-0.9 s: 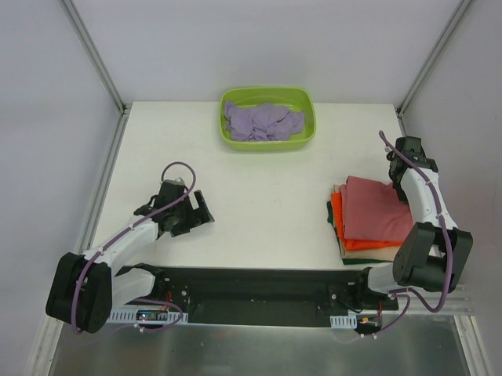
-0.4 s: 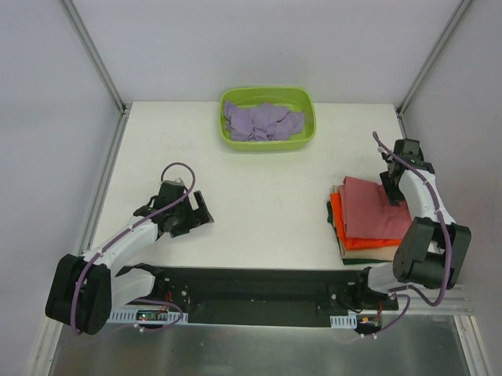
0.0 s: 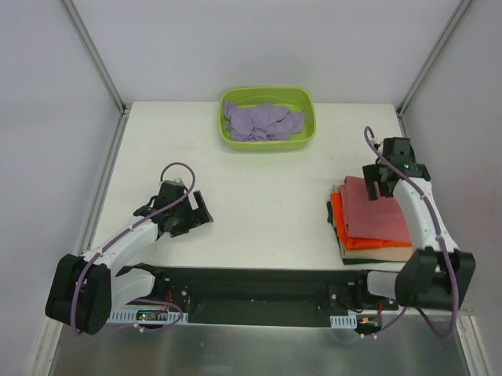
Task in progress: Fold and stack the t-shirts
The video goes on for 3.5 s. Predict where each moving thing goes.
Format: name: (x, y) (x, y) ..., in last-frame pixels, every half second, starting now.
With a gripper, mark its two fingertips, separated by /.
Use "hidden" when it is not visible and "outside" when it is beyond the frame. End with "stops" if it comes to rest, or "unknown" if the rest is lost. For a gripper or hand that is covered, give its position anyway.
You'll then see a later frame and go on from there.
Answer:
robot's left gripper: (189, 229)/(212, 219) (188, 229)/(211, 219) (189, 229)/(212, 218) (189, 229)/(212, 218) (189, 229)/(212, 218) (189, 228)/(212, 218) (188, 229)/(212, 218) (182, 220)/(205, 210)
robot's right gripper: (379, 197)/(409, 191) (334, 216)/(357, 212) (344, 222)/(356, 222) (352, 227)/(352, 227) (349, 238)/(349, 238) (339, 244)/(340, 244) (318, 232)/(345, 225) (314, 189)/(343, 186)

